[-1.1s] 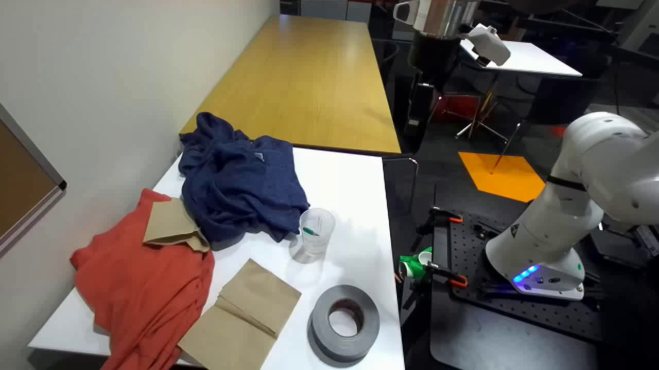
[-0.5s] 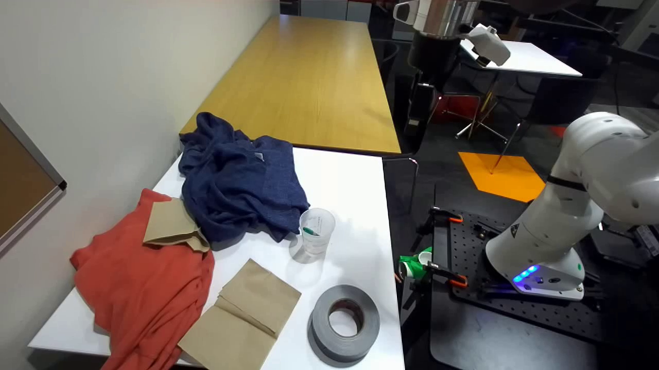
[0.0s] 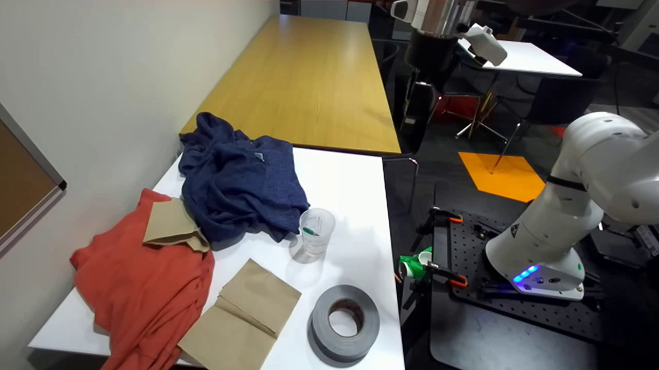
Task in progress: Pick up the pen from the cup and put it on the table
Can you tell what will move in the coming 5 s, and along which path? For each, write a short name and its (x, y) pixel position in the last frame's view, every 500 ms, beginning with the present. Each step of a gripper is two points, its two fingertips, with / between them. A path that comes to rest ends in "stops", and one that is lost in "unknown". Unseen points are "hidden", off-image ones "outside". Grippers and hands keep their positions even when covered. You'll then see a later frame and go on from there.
gripper: (405, 112)/(404, 131) (369, 119)/(378, 141) (350, 150)/(370, 172) (350, 150)/(370, 172) (330, 161)/(357, 182) (316, 178)/(344, 199) (312, 194)/(336, 211) (311, 204)/(329, 217) (313, 213)/(326, 222) (313, 219)/(325, 226) (310, 221)/(321, 229)

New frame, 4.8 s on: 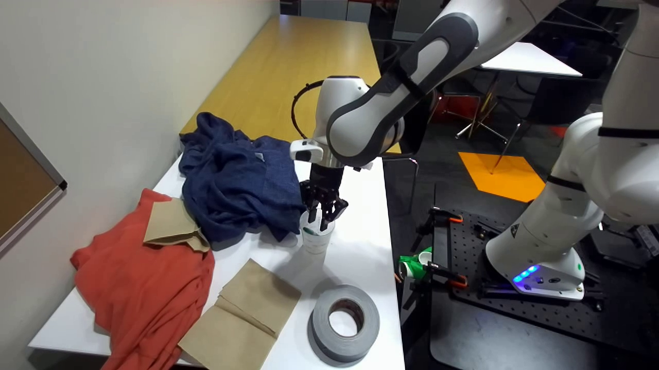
green pen: (314, 237) (314, 237) (314, 237) (311, 222) (316, 206) (335, 191) (353, 175) (358, 184) (349, 206) (341, 229) (339, 240)
gripper: (312, 221)/(323, 228) (307, 223)/(318, 231) (307, 230)/(311, 232) (301, 220)/(305, 223) (308, 186)/(312, 190) (331, 153)/(333, 157) (351, 154)/(351, 157) (354, 173)/(353, 176) (347, 183)/(346, 186) (345, 179)/(340, 189) (345, 172)/(338, 188)

